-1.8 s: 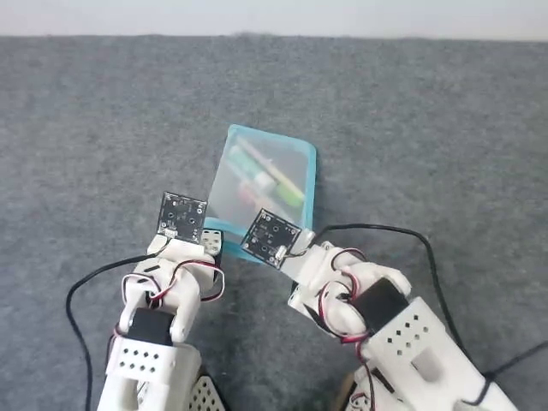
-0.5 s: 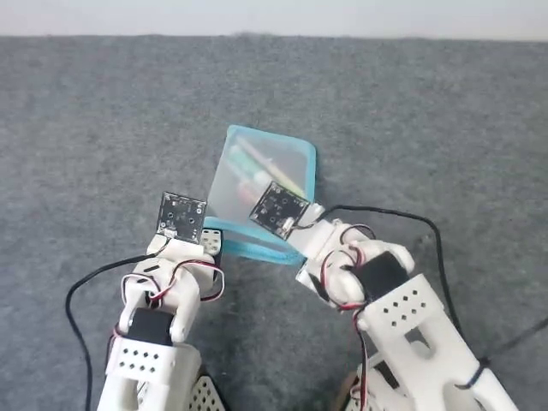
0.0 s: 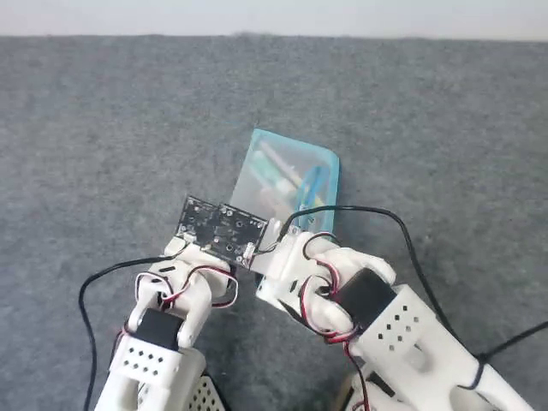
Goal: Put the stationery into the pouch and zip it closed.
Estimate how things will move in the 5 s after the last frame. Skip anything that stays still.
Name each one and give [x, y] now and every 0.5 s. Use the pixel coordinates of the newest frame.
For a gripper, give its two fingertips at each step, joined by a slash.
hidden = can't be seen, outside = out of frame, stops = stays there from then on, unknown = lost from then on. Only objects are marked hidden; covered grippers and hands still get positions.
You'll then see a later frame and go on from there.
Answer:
blue-trimmed mesh pouch: [281, 198] [261, 197] [235, 188] [235, 187] [241, 187] [271, 191] [273, 195] [271, 194] [271, 194] [271, 194] [271, 187]
left gripper: [230, 222]/[235, 224] [203, 214]/[209, 216] [178, 209]/[185, 210] [178, 209]/[185, 210] [185, 210]/[192, 211] [212, 215]/[218, 217] [215, 216]/[221, 218] [215, 216]/[221, 218] [215, 216]/[221, 218] [215, 216]/[221, 218] [216, 211]/[223, 212]
right gripper: [251, 256]/[256, 249] [285, 256]/[291, 250] [276, 251]/[282, 245] [273, 246]/[279, 240] [270, 243]/[276, 237] [251, 251]/[257, 245] [247, 256]/[253, 250] [278, 263]/[290, 247] [284, 260]/[304, 234] [287, 255]/[309, 218] [291, 231]/[312, 204]

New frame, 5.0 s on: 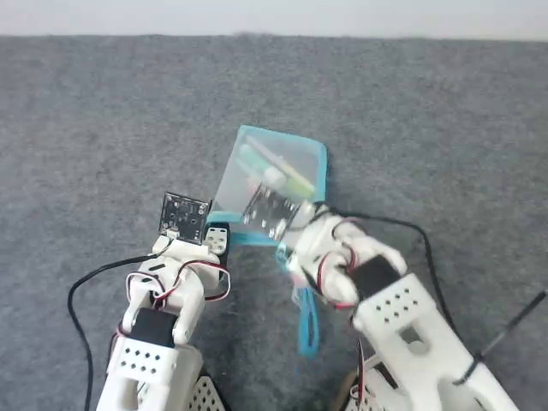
blue-trimmed mesh pouch: [271, 187] [273, 159] [276, 131] [270, 144] [264, 157] [259, 170] [251, 167] [248, 165] [249, 166] [249, 166] [254, 167]
left gripper: [216, 211]/[223, 212] [202, 209]/[220, 209] [189, 207]/[218, 206] [204, 210]/[229, 212] [219, 213]/[239, 217] [234, 216]/[250, 223] [222, 215]/[229, 218] [217, 213]/[224, 216] [219, 217]/[226, 218] stops
right gripper: [291, 231]/[312, 204] [298, 200]/[311, 184] [305, 170]/[311, 164] [298, 187]/[305, 180] [292, 204]/[298, 197] [285, 221]/[292, 214] [300, 227]/[318, 201] [278, 230]/[301, 199] [250, 228]/[272, 188] [243, 228]/[265, 191] [261, 220]/[274, 202]

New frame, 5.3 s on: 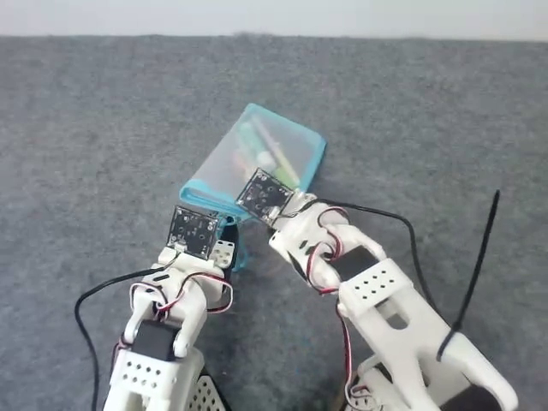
blue-trimmed mesh pouch: [257, 168] [279, 162] [296, 161] [310, 164] [318, 169] [324, 176] [321, 183] stops
left gripper: [224, 218]/[231, 219] [219, 216]/[227, 218] [222, 217]/[230, 220] [224, 214]/[232, 215] [247, 228]/[255, 231] [275, 247]/[282, 252] [270, 250]/[280, 253] [236, 235]/[253, 233] [203, 209]/[215, 210] [182, 218]/[193, 220] [161, 241]/[169, 243]
right gripper: [272, 216]/[279, 208] [313, 208]/[319, 202] [332, 205]/[339, 200] [334, 214]/[341, 208] [335, 227]/[342, 221] [337, 241]/[344, 235] [332, 252]/[340, 246] [340, 254]/[350, 246] [370, 253]/[380, 248] [381, 258]/[390, 255] [387, 262]/[395, 259]

